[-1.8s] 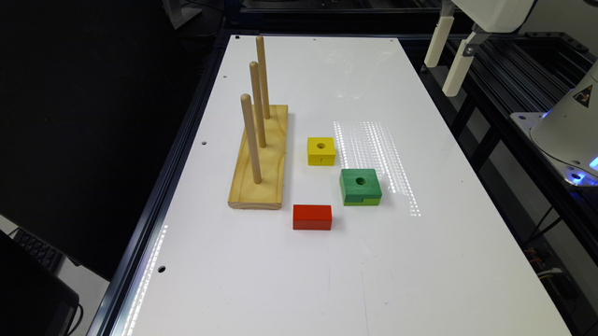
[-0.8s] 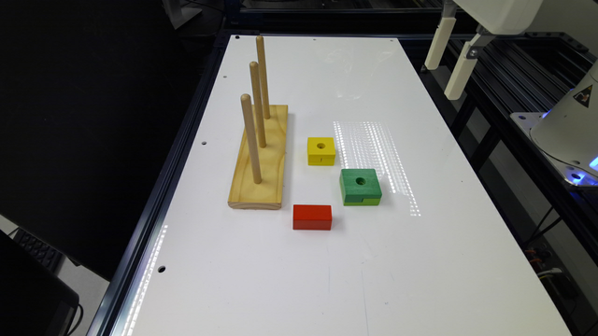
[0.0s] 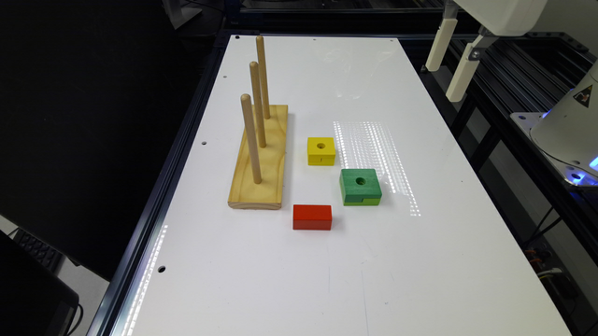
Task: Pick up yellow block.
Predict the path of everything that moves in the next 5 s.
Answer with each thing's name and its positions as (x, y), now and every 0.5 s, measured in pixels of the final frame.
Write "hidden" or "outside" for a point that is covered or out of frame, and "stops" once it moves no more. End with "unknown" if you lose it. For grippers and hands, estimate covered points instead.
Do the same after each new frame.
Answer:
gripper: (442, 80) (440, 80) (434, 78) (413, 79) (392, 83) (381, 82) (370, 80) (362, 79) (359, 77) (350, 78) (342, 100)

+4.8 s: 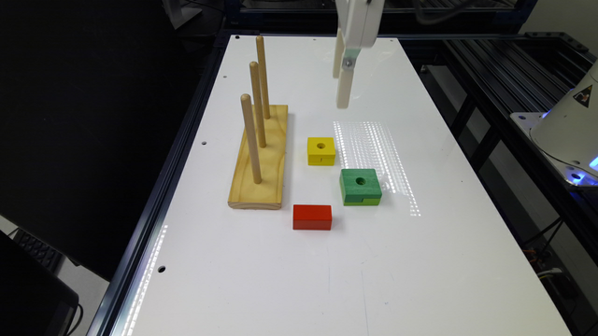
gripper: (345, 89) (339, 105) (338, 118) (335, 121) (335, 126) (330, 139) (328, 139) (330, 147) (323, 150) stops

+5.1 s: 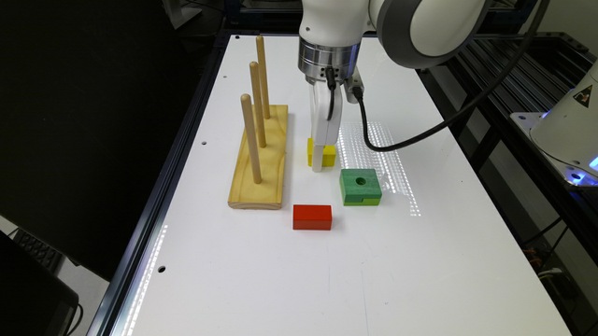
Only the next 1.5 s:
yellow block: (321, 152) (321, 149) (323, 121) (326, 105)
gripper: (323, 150) (323, 148) (323, 126) (326, 110)

